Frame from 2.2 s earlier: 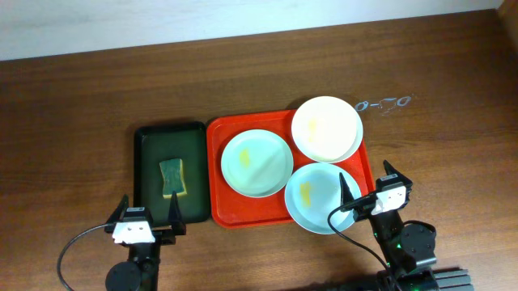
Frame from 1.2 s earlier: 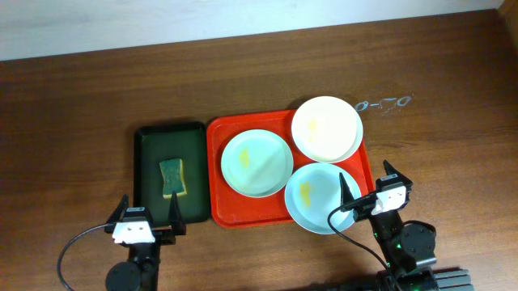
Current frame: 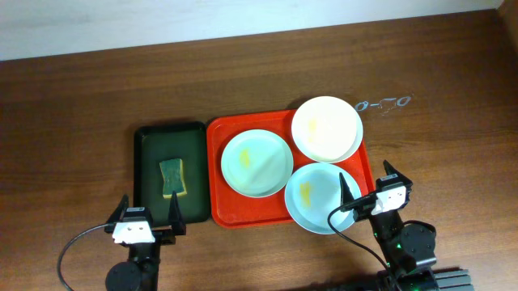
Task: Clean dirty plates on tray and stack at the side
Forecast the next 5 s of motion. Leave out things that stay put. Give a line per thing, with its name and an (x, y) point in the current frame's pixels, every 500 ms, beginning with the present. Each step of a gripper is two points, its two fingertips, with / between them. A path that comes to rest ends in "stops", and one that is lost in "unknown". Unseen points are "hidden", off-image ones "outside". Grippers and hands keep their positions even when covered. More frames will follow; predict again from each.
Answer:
robot's left gripper: (128, 195)/(172, 192) (128, 195)/(172, 192) (129, 194)/(173, 192) (129, 195)/(173, 192) (113, 185)/(163, 184) (110, 139)/(160, 133) (156, 151)/(165, 149) (155, 155)/(172, 152) stops
robot's right gripper: (343, 174)/(384, 163) (343, 174)/(384, 163) (343, 174)/(384, 163) (343, 174)/(384, 163) (364, 162)/(412, 151) (323, 141)/(361, 131) (310, 151)/(322, 151) (295, 157)/(301, 157) (280, 132)/(299, 142) (298, 144)/(308, 150) (297, 149)/(309, 154)

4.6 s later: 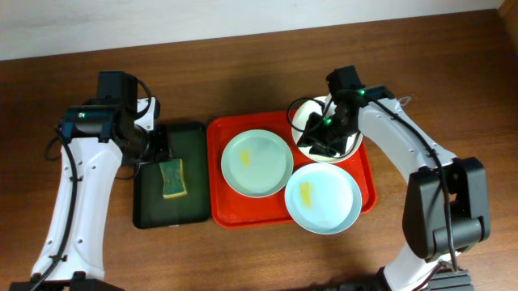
robot's right gripper: (298, 145)/(309, 151) (297, 149)/(309, 154) (300, 149)/(312, 153) (298, 151)/(310, 155) (287, 160)/(300, 162) (287, 159)/(299, 162) (289, 161)/(295, 162) (286, 162)/(288, 163) (287, 163)/(287, 163) stops

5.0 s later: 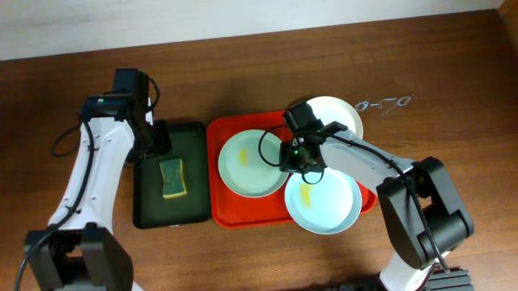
green and yellow sponge: (172, 178) (172, 178) (172, 178) (172, 178) (173, 178) (174, 177) (174, 172) (167, 154) (161, 136) (163, 136) (165, 133)
robot's left gripper: (146, 154)/(165, 149) (158, 170)/(179, 165) (159, 171)/(182, 166) (161, 176)/(184, 172) (166, 183)/(186, 179) (175, 178)/(175, 178) (169, 175)/(179, 174) (170, 169)/(170, 169) (158, 133)/(158, 133) (160, 135)/(160, 135) (163, 134)/(163, 134)

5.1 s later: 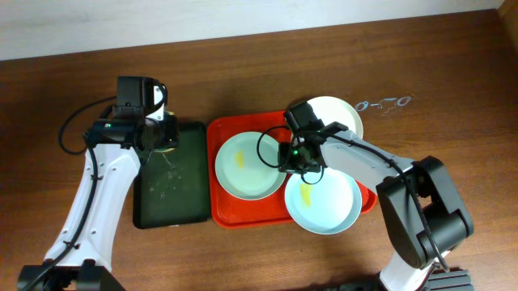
green and yellow sponge: (165, 133) (160, 120) (208, 137) (230, 150) (238, 158) (227, 144) (244, 167) (236, 151) (248, 174) (207, 168) (183, 170)
robot's left gripper: (162, 131)/(162, 131) (162, 115)/(162, 115) (227, 135)/(227, 135) (230, 148)/(230, 148) (243, 158)/(243, 158) (232, 144)/(232, 144) (249, 169)/(249, 169) (234, 150)/(234, 150) (258, 174)/(258, 174) (188, 136)/(188, 136) (182, 173)/(182, 173)

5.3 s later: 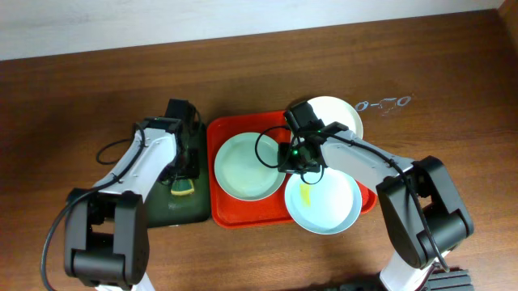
pale green plate: (250, 167) (250, 167) (250, 167) (252, 165) (252, 158) (232, 160) (196, 172) (178, 171) (164, 165) (175, 160) (191, 151)
robot's left gripper: (170, 176)/(189, 175) (104, 132)/(147, 115) stops
robot's right gripper: (284, 166)/(285, 166) (284, 166)/(285, 166) (284, 166)/(285, 166) (284, 166)/(285, 166) (288, 163)/(288, 163) (277, 149)/(277, 149) (229, 161)/(229, 161) (201, 155)/(201, 155) (181, 149)/(181, 149) (187, 144)/(187, 144) (218, 138)/(218, 138)

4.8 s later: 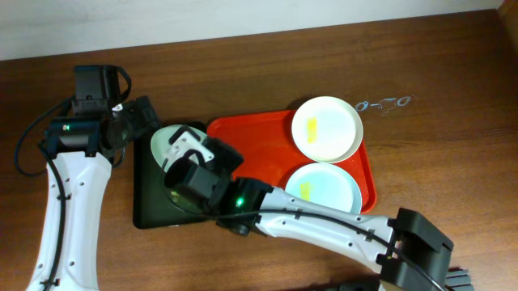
pale green plate: (188, 153) (196, 148) (286, 129) (376, 111) (410, 112) (406, 125) (402, 139) (401, 145) stops
robot's right gripper: (208, 138)/(208, 138) (232, 133)/(232, 133) (317, 99)/(317, 99) (420, 117)/(421, 117) (454, 140)/(454, 140) (434, 164)/(434, 164) (423, 157)/(440, 180) (401, 152)/(427, 177) (379, 163)/(408, 184) (379, 179)/(381, 180) (362, 184)/(368, 185)

